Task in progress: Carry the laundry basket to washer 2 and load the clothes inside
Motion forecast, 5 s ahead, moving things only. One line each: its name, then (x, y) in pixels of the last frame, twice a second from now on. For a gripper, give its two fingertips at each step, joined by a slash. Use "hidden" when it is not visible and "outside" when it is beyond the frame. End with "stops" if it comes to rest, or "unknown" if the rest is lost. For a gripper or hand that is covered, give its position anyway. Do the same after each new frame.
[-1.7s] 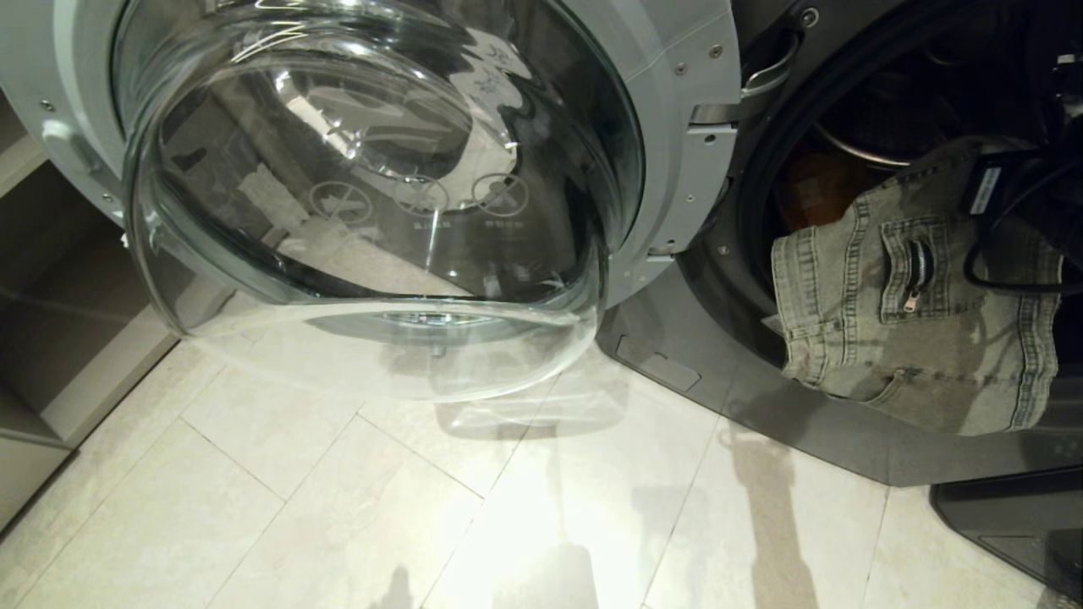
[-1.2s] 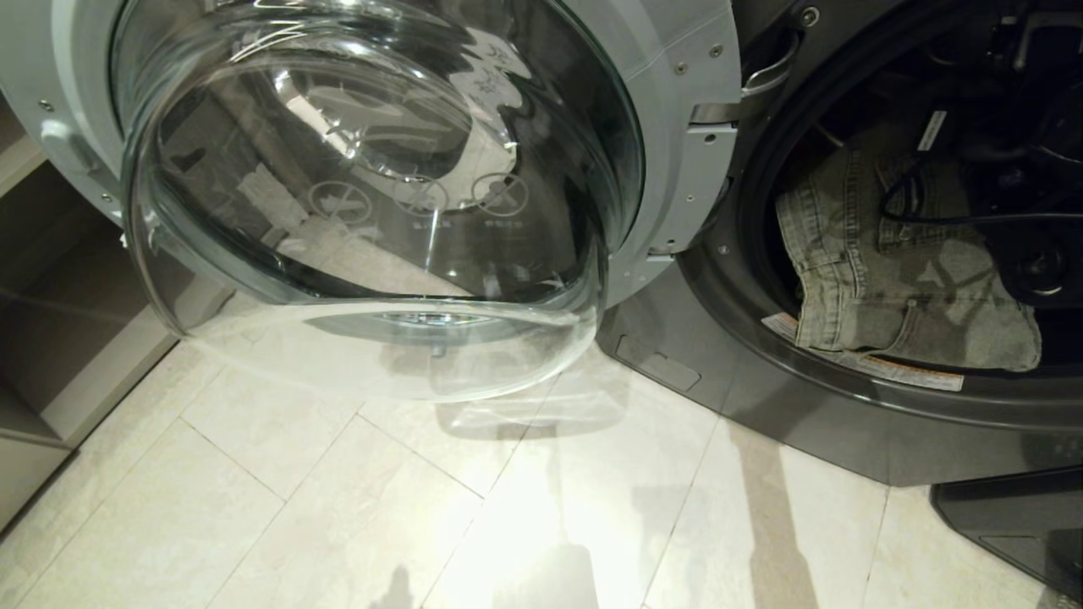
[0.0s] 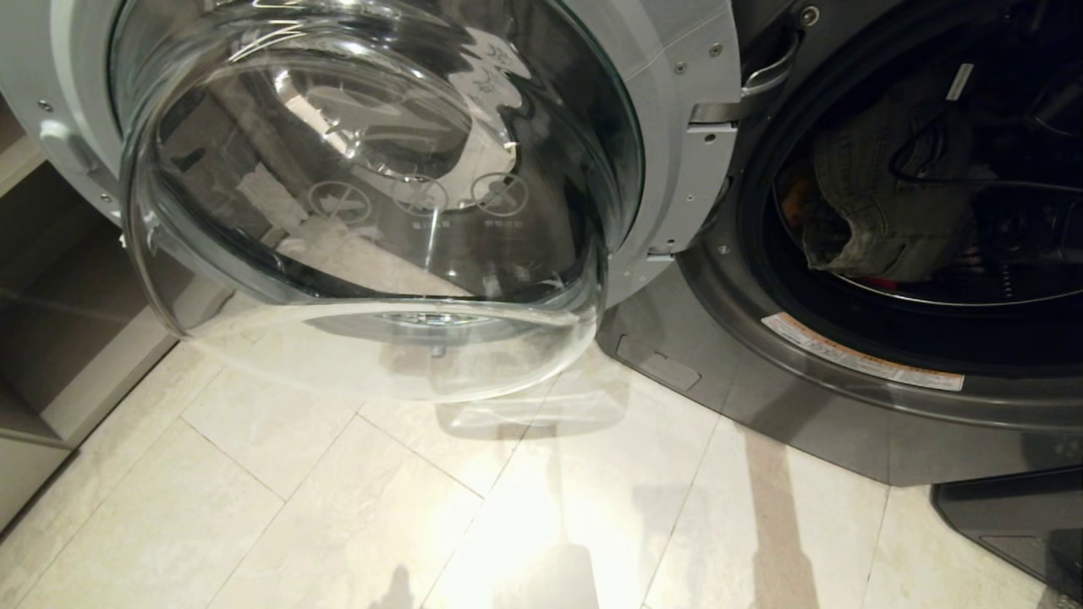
grey denim garment: (892, 191) (890, 200) (889, 208) (891, 214) (892, 215) (892, 215) (892, 215) (892, 215) (892, 215) (892, 215) (876, 227)
robot's right gripper: (1033, 34)/(1038, 34) (987, 78)/(1000, 78) (921, 144)/(990, 141) (918, 179)/(1020, 171) (993, 282)/outside (1024, 444)/outside (1012, 548)/(1016, 547) outside outside outside outside

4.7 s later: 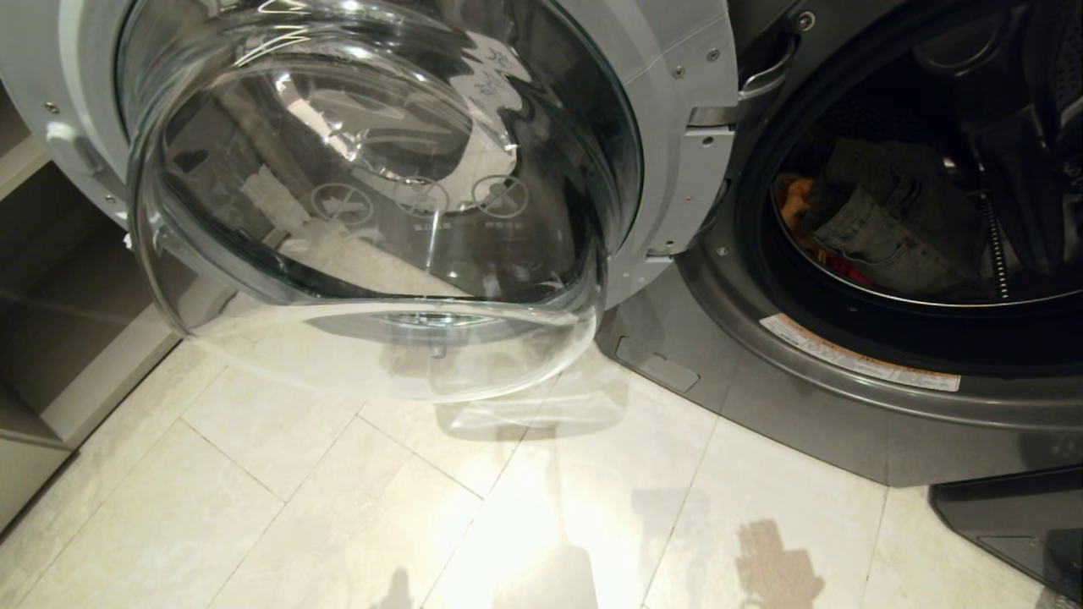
grey denim garment: (892, 215) (868, 234) (843, 252) (812, 271) (750, 289) (718, 314) (707, 337) (704, 342) (687, 340) (643, 335) (611, 332)
round glass washer door: (369, 127) (377, 150) (385, 174) (384, 202) (352, 249) (354, 286) (374, 311) (374, 317) (348, 324) (281, 341) (232, 354)

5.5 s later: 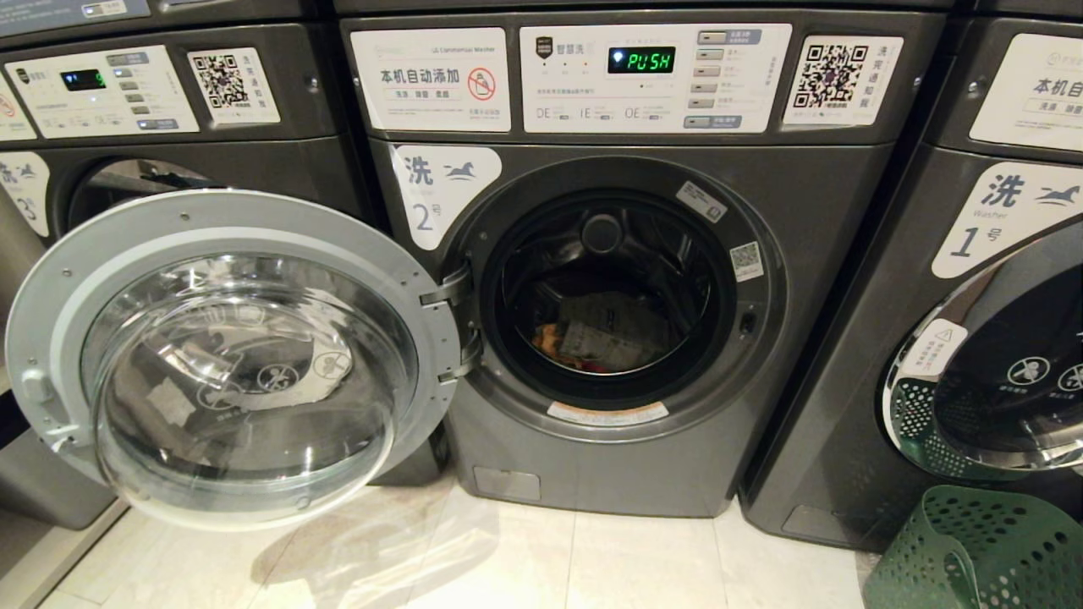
round glass washer door: (232, 354) (232, 353) (230, 352) (230, 352) (229, 353) (222, 371) (233, 409) (347, 441) (514, 428) (600, 382) (618, 346)
robot's left gripper: outside outside (34, 130)/(38, 130) (90, 162)/(93, 161) (116, 196)/(119, 195) (146, 231)/(148, 230) (175, 259)/(178, 257) (231, 250)/(234, 248) (398, 251)/(400, 250) (545, 257)/(548, 257) (575, 232)/(577, 232)

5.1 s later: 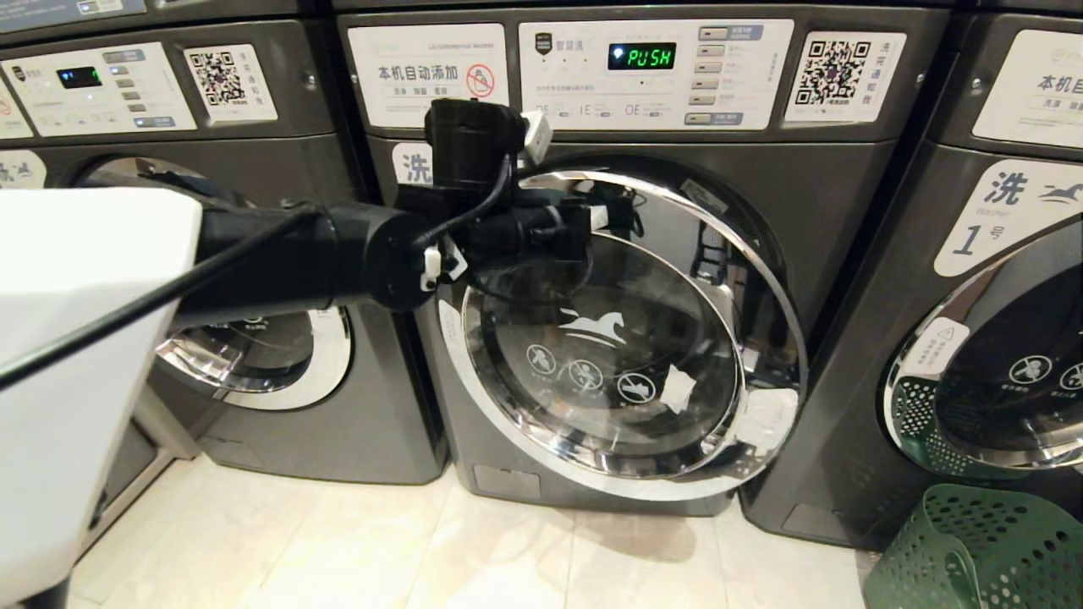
round glass washer door: (621, 337) (616, 309) (614, 299) stops
robot's left gripper: (574, 226)/(576, 226) (533, 217)/(536, 217) (558, 159)/(561, 160) (558, 147)/(561, 148) (457, 72)/(460, 72) (197, 217)/(202, 217) outside outside outside outside outside
robot's right gripper: outside outside outside (808, 384)/(810, 384) (771, 363)/(773, 363) (783, 358)/(785, 358) (773, 353)/(775, 353) (766, 339)/(768, 339) (756, 332)/(758, 332) (750, 328)/(752, 328) (784, 350)/(786, 350)

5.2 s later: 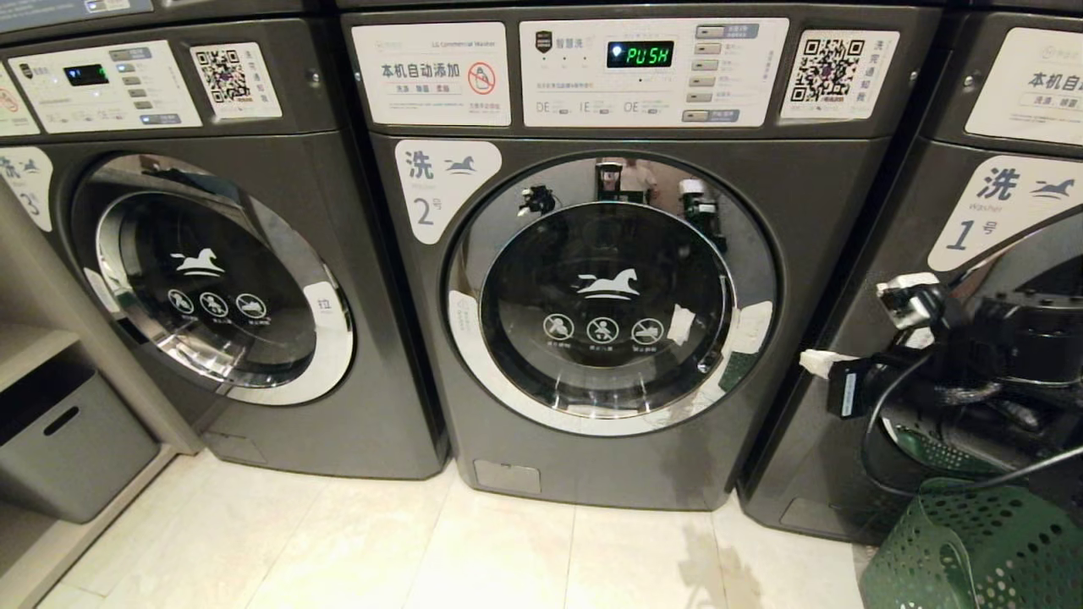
robot's right gripper: (807, 352)/(810, 351) (845, 299)/(848, 298) (805, 162)/(808, 161) (745, 88)/(748, 87) (721, 65)/(724, 64) (713, 54)/(716, 54) (698, 81)/(701, 81) (700, 90)/(702, 90) (713, 89)/(716, 88) stops

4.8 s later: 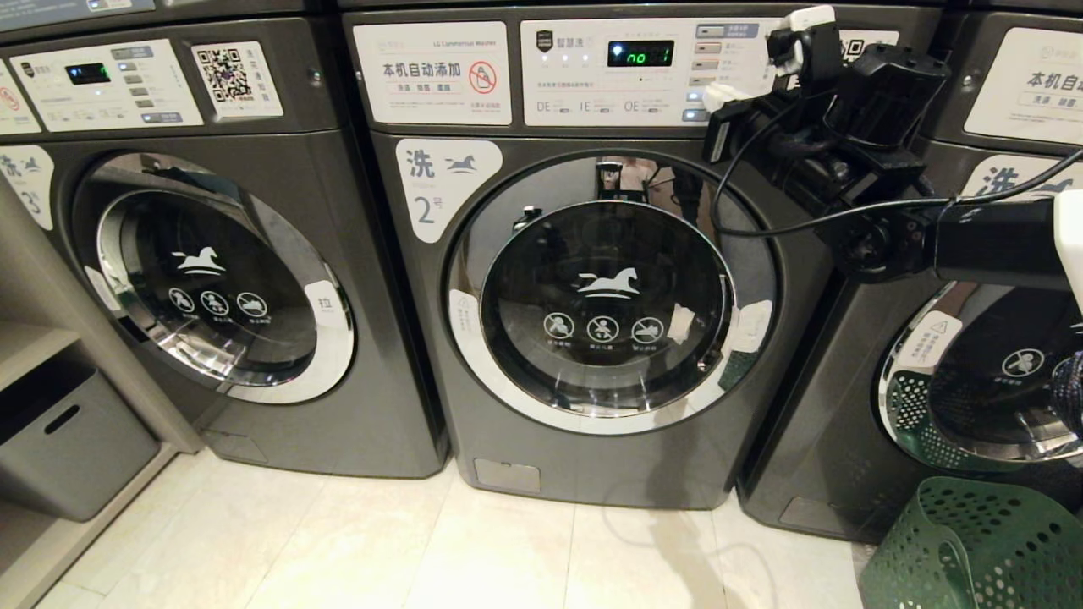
robot's right gripper: (714, 88)/(717, 87) (701, 96)/(704, 96) (701, 100)/(704, 99) (697, 111)/(700, 110) (698, 99)/(700, 99) (695, 107)/(697, 106) (695, 112)/(698, 112) (700, 115)/(702, 114) (701, 117)/(704, 117) (703, 115)/(706, 114) (701, 124)/(704, 124)

